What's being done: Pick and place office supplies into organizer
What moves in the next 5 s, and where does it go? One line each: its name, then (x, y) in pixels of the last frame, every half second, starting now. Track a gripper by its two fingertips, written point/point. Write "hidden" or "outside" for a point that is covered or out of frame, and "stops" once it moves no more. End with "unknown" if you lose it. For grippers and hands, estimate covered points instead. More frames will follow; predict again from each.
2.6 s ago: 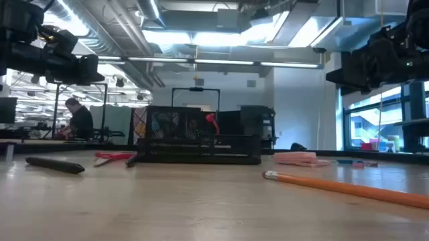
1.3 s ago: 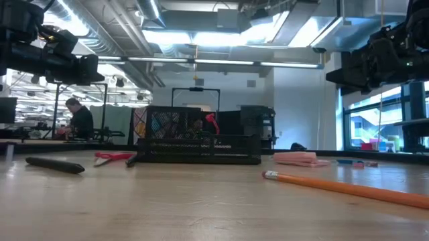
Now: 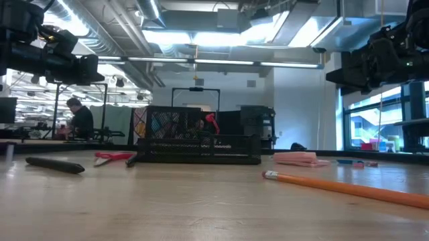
robot's left gripper: (105, 81)/(106, 81) (105, 81)/(106, 81) (105, 81)/(106, 81) (105, 81)/(106, 81) (105, 81)/(106, 81) (105, 81)/(106, 81) (105, 81)/(106, 81) (105, 81)/(106, 81) (107, 80)/(111, 79) (117, 72)/(120, 66) (119, 70)/(121, 63)

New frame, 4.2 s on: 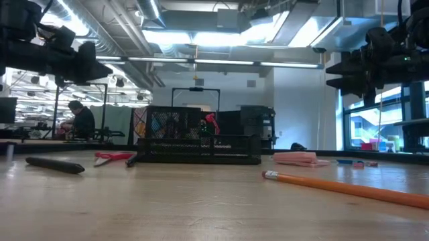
robot's left gripper: (110, 76)/(115, 72) (118, 71)/(120, 64) (119, 62)/(121, 54) (137, 35)/(138, 27) (146, 50)/(150, 44) (142, 56)/(147, 49) (124, 88)/(130, 85) (108, 110)/(115, 111) (115, 117)/(120, 118) (101, 141)/(105, 142) (103, 144)/(109, 145)

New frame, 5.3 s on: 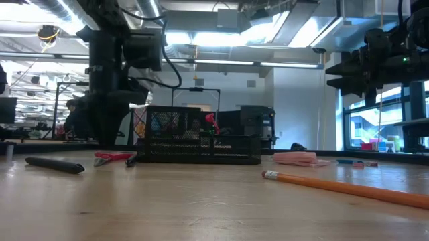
red-handled scissors: (111, 158) (111, 158) (110, 158) (87, 157) (81, 143) (120, 88) (169, 24) (174, 30) (169, 52) (174, 71) (179, 89)
thick black pen: (55, 165) (55, 165) (55, 165) (13, 168) (3, 169) stops
robot's left gripper: (103, 144)/(110, 145) (96, 150)/(103, 153) (93, 156)/(100, 158) (95, 157)/(97, 158) (107, 142)/(108, 143) (127, 93)/(128, 93) (176, 16)/(177, 15) (175, 25)/(176, 24) (167, 49)/(168, 48) (174, 63)/(175, 62) (180, 79)/(180, 79)

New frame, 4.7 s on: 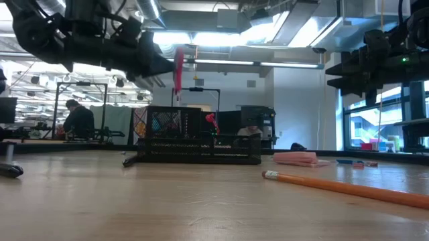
red-handled scissors: (178, 79) (180, 95) (180, 96) (187, 101) (194, 107) stops
robot's left gripper: (178, 69)/(178, 68) (180, 82)/(181, 82) (179, 82)/(181, 81) (181, 85)/(182, 84) (180, 91)/(181, 89) (177, 75)/(178, 73) (158, 86)/(159, 84) (140, 61)/(137, 59) (120, 76)/(110, 71) (65, 112)/(41, 105) (58, 115)/(28, 110)

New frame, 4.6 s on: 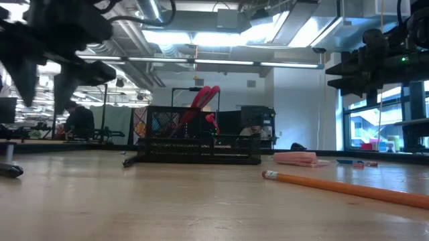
thick black pen: (3, 169) (3, 169) (3, 169) (3, 169) (3, 169) (3, 169) (13, 165) (31, 157) (48, 149) (151, 70) (194, 21)
robot's left gripper: (55, 112)/(27, 105) (58, 118)/(28, 113) (48, 126)/(14, 121) (26, 132)/outside (18, 139)/outside outside outside outside (38, 147)/(30, 147) (154, 73)/(153, 71) (199, 16)/(199, 14)

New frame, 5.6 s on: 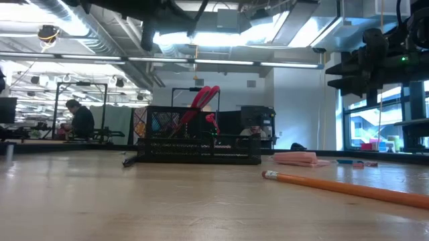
thick black pen: (200, 11) (198, 23) (190, 37) (184, 49) (172, 72) (166, 91) (163, 119) (170, 119) (151, 117) (155, 118) (158, 119)
slim dark pen: (132, 161) (132, 161) (132, 161) (132, 161) (132, 161) (128, 160) (117, 160) stops
robot's left gripper: (196, 24)/(196, 28) (194, 27)/(193, 32) (190, 31)/(188, 36) (186, 39)/(184, 43) (175, 64)/(171, 67) (177, 84)/(173, 86) (180, 101)/(177, 102) (187, 95)/(182, 98) (190, 86)/(183, 90) (188, 18)/(190, 26) (149, 32)/(154, 35)
robot's right gripper: (325, 72)/(327, 83) (326, 62)/(325, 77) (326, 63)/(326, 78) (326, 64)/(326, 79) (325, 68)/(326, 83) stops

